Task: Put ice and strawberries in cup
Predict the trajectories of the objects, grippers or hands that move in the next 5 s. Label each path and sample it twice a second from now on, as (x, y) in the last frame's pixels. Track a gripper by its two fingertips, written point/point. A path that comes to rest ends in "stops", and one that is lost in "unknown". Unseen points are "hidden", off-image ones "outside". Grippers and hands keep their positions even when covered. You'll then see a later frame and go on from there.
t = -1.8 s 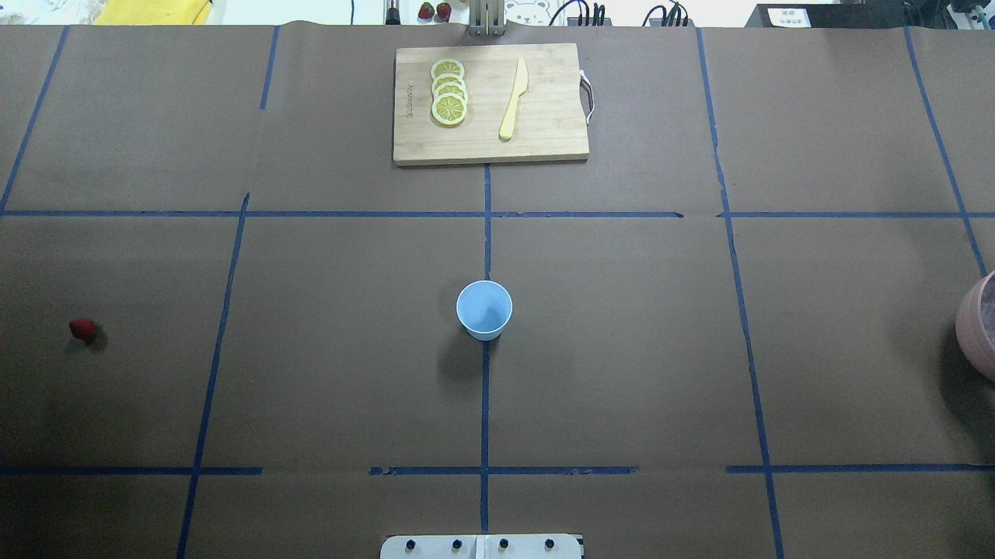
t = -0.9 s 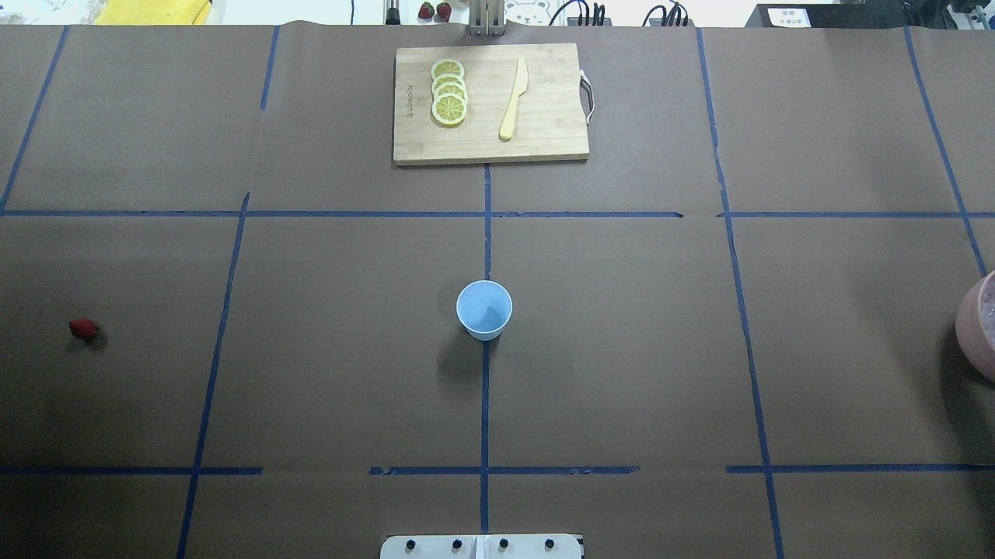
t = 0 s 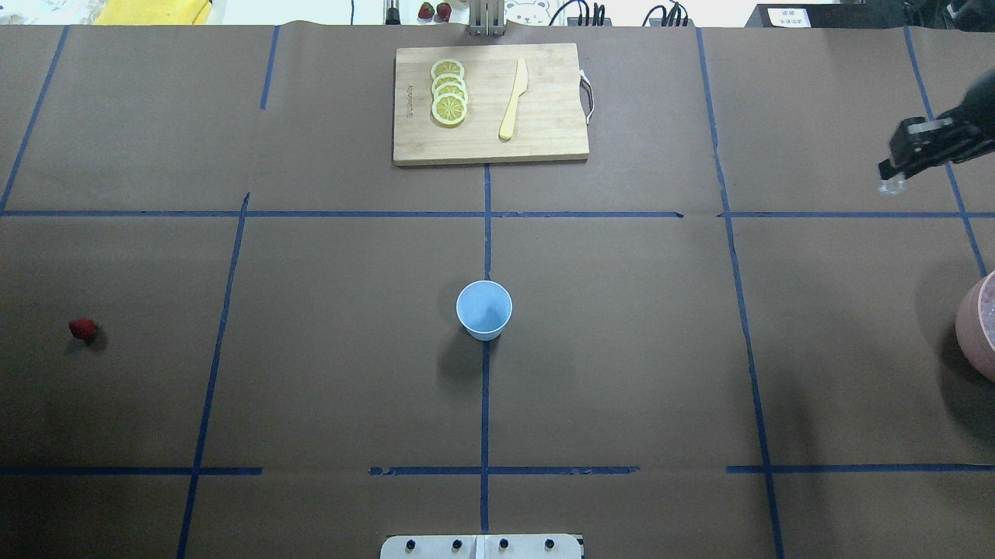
clear ice cube: (891, 183) (739, 196) (623, 238) (537, 268) (487, 291) (482, 307) (483, 316) (482, 324) stops
black robot gripper: (881, 175)/(897, 175) (730, 188)/(751, 190) (614, 232)/(636, 232) (526, 262)/(549, 263) (476, 283)/(499, 285) (471, 300)/(494, 301) (470, 303)/(498, 304) (471, 277)/(503, 278) (614, 256)/(636, 260) (768, 235)/(780, 242) (906, 243)/(916, 253)

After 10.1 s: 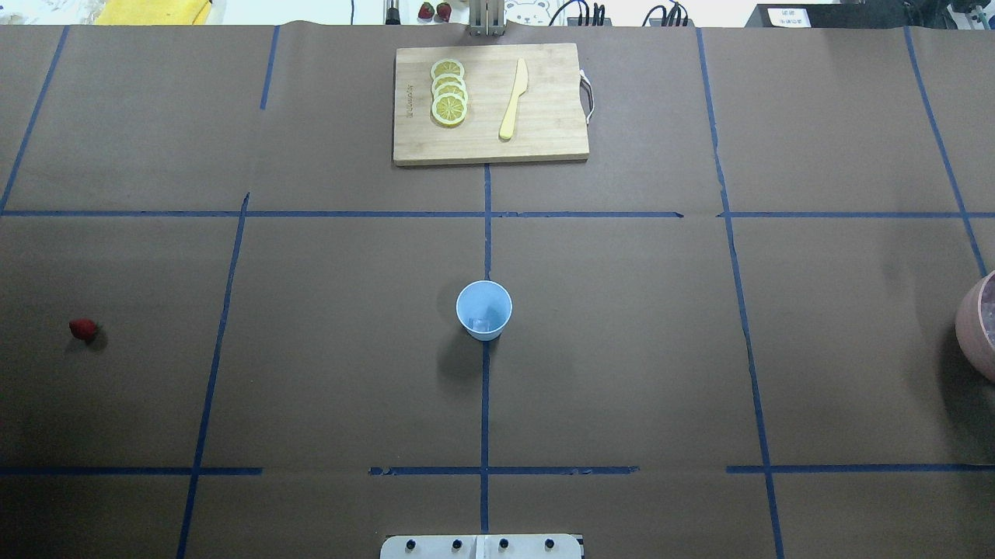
clear ice cube: hidden hidden hidden hidden hidden hidden (945, 257) (775, 248) (627, 265) (507, 283) (482, 300)
black robot gripper: outside outside outside outside outside outside (934, 251)/(952, 248) (764, 240)/(786, 240) (616, 257)/(639, 259) (496, 275)/(519, 279) (471, 290)/(493, 293)

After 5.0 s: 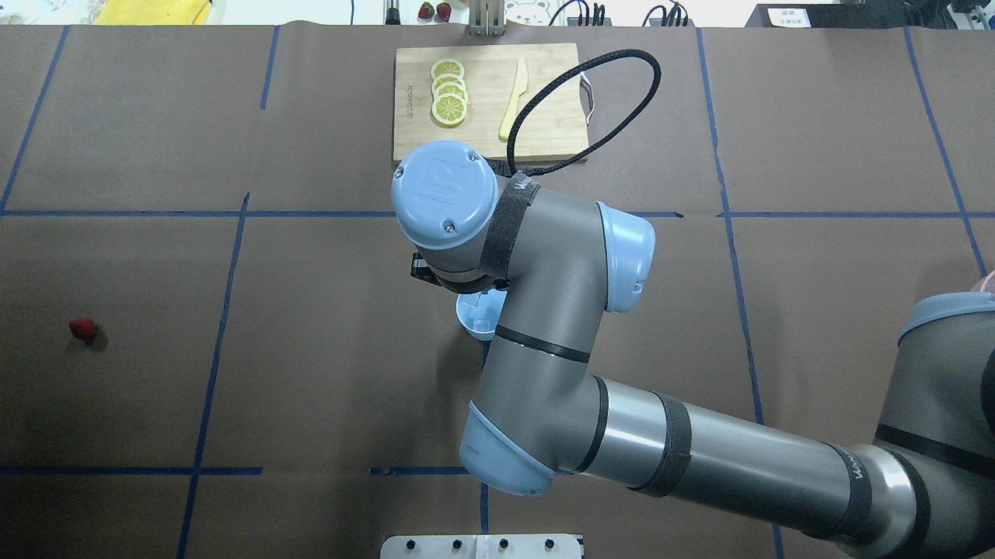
black robot gripper: (471, 290)/(493, 293) (472, 283)/(498, 286) (473, 275)/(503, 278) (493, 262)/(525, 263) (630, 226)/(652, 222) (815, 207)/(823, 215) (937, 219)/(945, 230) outside outside outside outside

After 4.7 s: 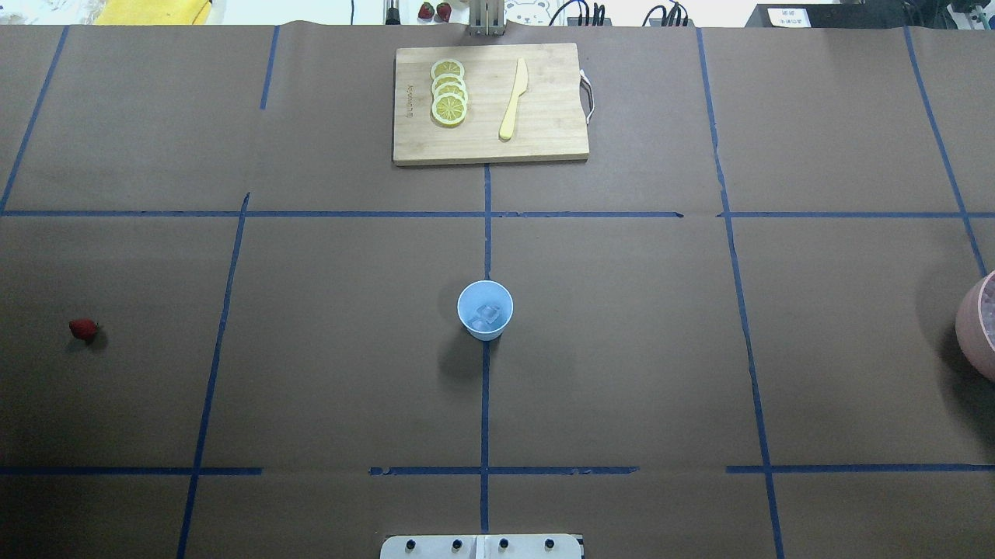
clear ice cube: hidden hidden hidden hidden (984, 213) (869, 201) (729, 220) (597, 260) (503, 291) (483, 302) (482, 308)
black robot gripper: outside outside outside outside (973, 210)/(989, 206) (859, 198)/(877, 195) (719, 217)/(740, 215) (586, 257)/(609, 256) (492, 287)/(515, 287) (472, 297)/(495, 299) (468, 296)/(498, 299)

